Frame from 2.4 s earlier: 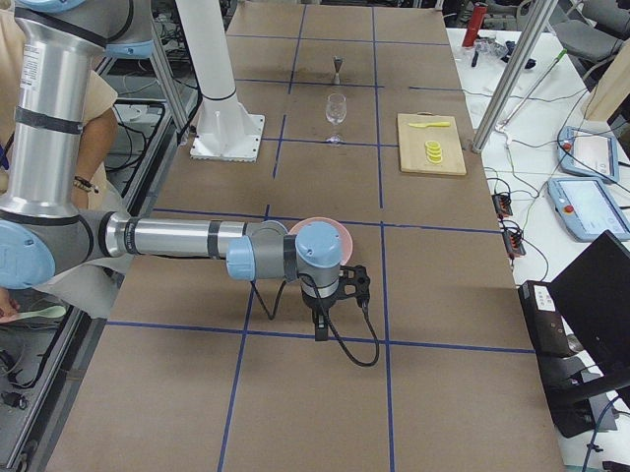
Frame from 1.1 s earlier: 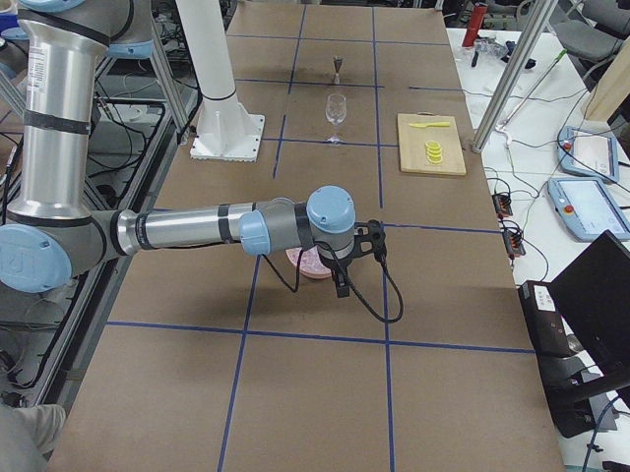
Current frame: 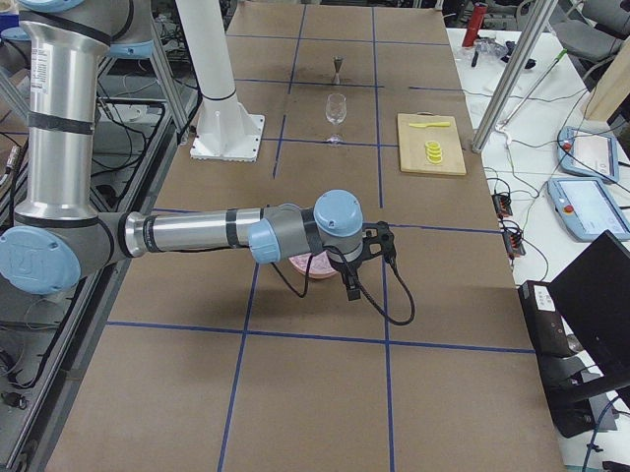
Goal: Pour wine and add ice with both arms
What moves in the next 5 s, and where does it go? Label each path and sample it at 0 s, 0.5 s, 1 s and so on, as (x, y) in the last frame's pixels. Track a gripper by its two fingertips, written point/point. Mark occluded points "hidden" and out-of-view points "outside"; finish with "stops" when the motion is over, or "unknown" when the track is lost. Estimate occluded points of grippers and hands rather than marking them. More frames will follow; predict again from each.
robot's left gripper: (378, 0)/(368, 7) (374, 27)/(367, 33) (360, 43)/(355, 51) (350, 51)/(346, 61) (344, 58)/(341, 67) (341, 63)/(338, 73) (341, 70)/(339, 74) stops

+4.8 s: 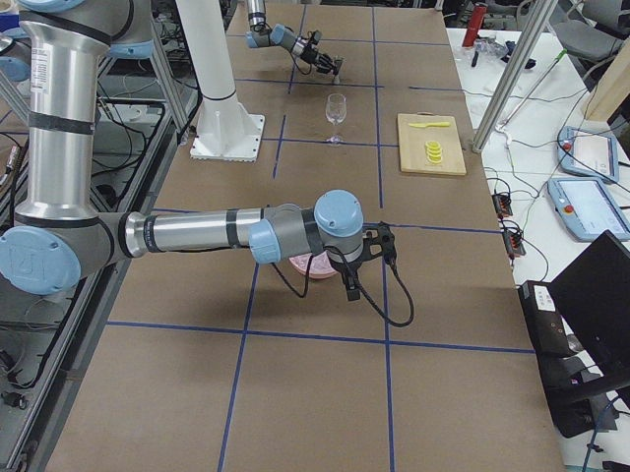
steel jigger: (338, 70) (339, 66) (340, 61) (343, 60) (346, 64) (348, 72) (350, 80) stops
robot's left gripper: (338, 74)/(338, 77) (339, 73)/(338, 75) (341, 66)/(339, 69) (347, 63)/(344, 66) (350, 67)/(347, 71) (352, 79)/(349, 83) (354, 82)/(351, 87) (354, 81)/(351, 86) (351, 83)/(348, 88) (352, 80)/(350, 84) (352, 78)/(350, 82)

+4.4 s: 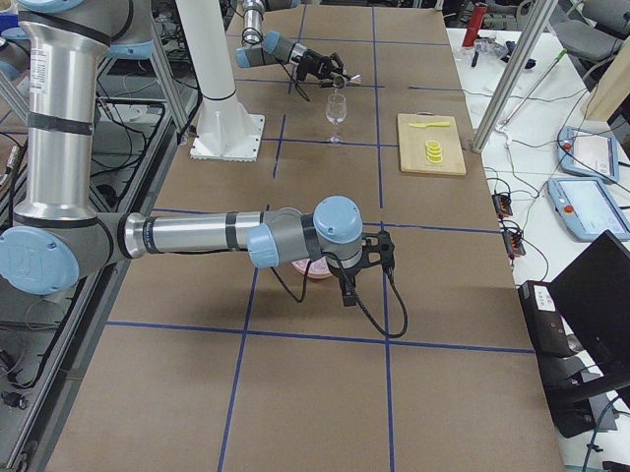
steel jigger: (348, 80) (348, 78) (349, 76) (349, 74) (347, 72) (346, 71) (348, 64) (350, 57) (350, 55) (346, 60) (342, 65)
robot's left gripper: (351, 81)/(349, 85) (352, 78)/(350, 83) (352, 77)/(350, 81) (353, 73)/(352, 77) (352, 65)/(351, 70) (348, 72)/(346, 77) (351, 69)/(349, 73) (353, 61)/(351, 64) (353, 57)/(352, 59) (349, 64)/(348, 66) (342, 71)/(341, 73)

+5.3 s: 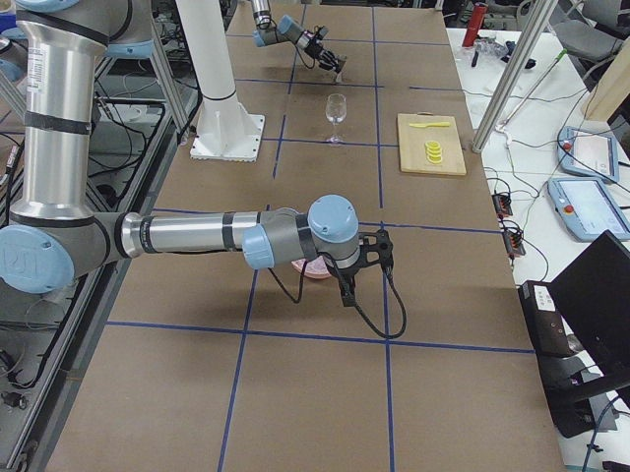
robot's left gripper: (341, 73)/(340, 75) (339, 74)/(338, 77) (342, 66)/(338, 73) (346, 53)/(342, 61) (354, 43)/(349, 52) (379, 19)/(371, 31) outside outside outside stops
robot's right gripper: (346, 265)/(351, 299) (346, 265)/(351, 299) (347, 265)/(351, 299) (348, 264)/(352, 298) (349, 264)/(353, 298) (349, 263)/(354, 297) (351, 264)/(357, 298) (351, 261)/(357, 294) (344, 251)/(352, 281) (335, 232)/(340, 258) (320, 230)/(321, 251)

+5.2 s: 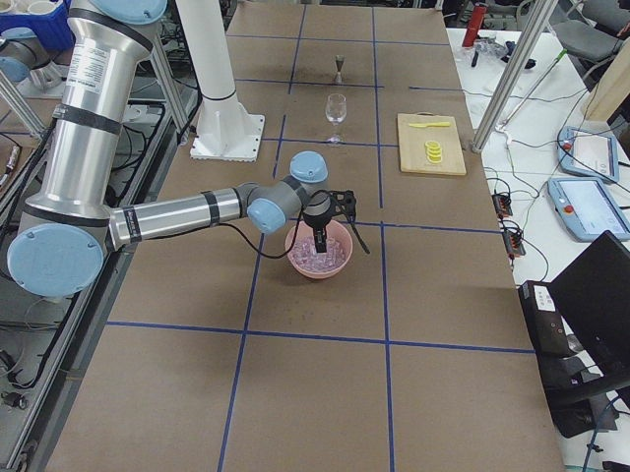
clear ice cube: (316, 260) (316, 260) (317, 253) (319, 235) (327, 187) (335, 139) (339, 108) (337, 104) (335, 101) (334, 98) hidden
robot's right gripper: (318, 232)/(319, 253) (317, 239)/(318, 259) (316, 243)/(317, 255) (318, 229)/(320, 236) (335, 182)/(336, 188) (341, 124)/(342, 130) (338, 94)/(338, 99) (334, 89)/(334, 94) (335, 90)/(335, 97) (336, 85)/(335, 101) (348, 104)/(348, 121)

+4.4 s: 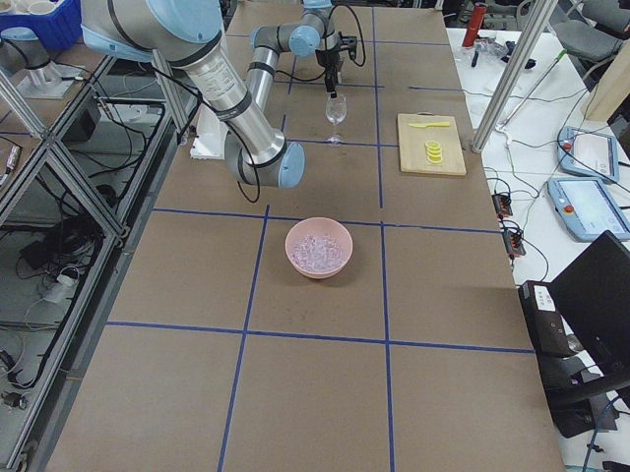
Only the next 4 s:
clear ice cube: (334, 98) hidden hidden hidden (336, 118) stops
robot's right gripper: (335, 85)/(334, 100) (344, 97)/(344, 113) (360, 138)/(365, 155) (362, 202)/(371, 224) (336, 271)/(338, 300) (327, 305)/(330, 338) (323, 311)/(325, 345) stops

